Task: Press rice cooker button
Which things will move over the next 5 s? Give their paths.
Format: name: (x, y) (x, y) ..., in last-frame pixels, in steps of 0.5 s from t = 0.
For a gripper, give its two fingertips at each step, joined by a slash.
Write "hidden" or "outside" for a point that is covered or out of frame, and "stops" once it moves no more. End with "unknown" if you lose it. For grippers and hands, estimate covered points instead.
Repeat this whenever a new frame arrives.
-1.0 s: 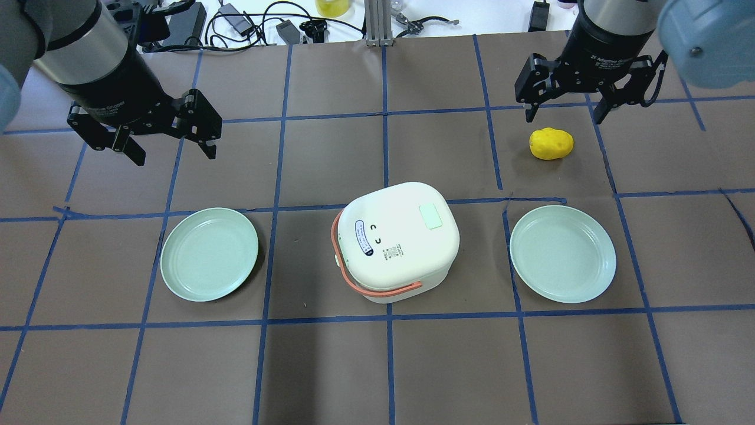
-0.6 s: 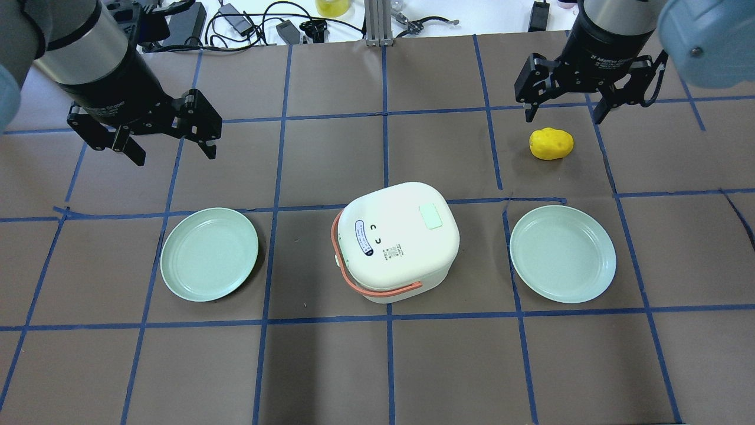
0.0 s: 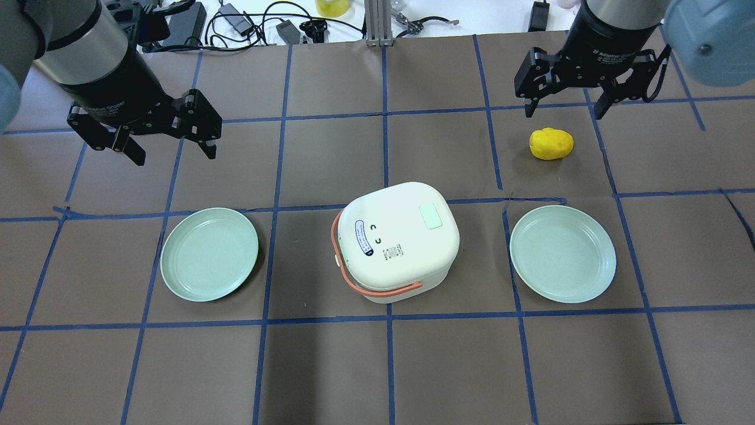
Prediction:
right gripper: (528, 116)/(597, 117) (528, 119)/(597, 121) (527, 123)/(595, 124) (499, 148)/(546, 149) (472, 174)/(498, 174) (445, 199)/(449, 199) (439, 211)/(444, 211) (433, 215)/(439, 215) stops

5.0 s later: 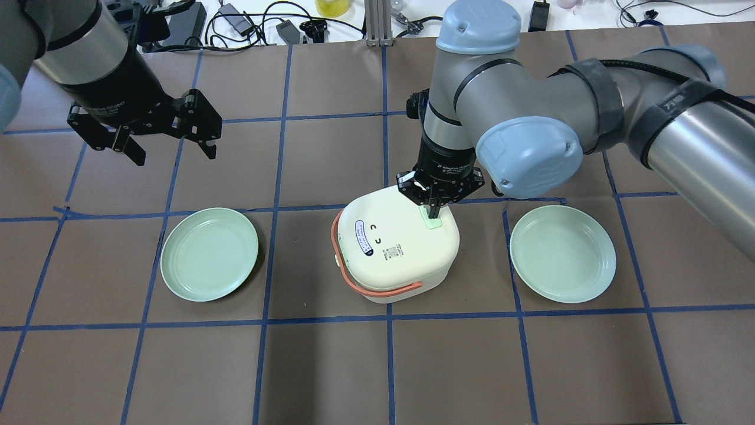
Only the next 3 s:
right gripper: (431, 217)/(435, 217) (429, 216)/(435, 216) (427, 203)/(432, 203) (437, 156)/(480, 155) (465, 120)/(536, 118) (512, 112)/(584, 110) (560, 103)/(633, 103)

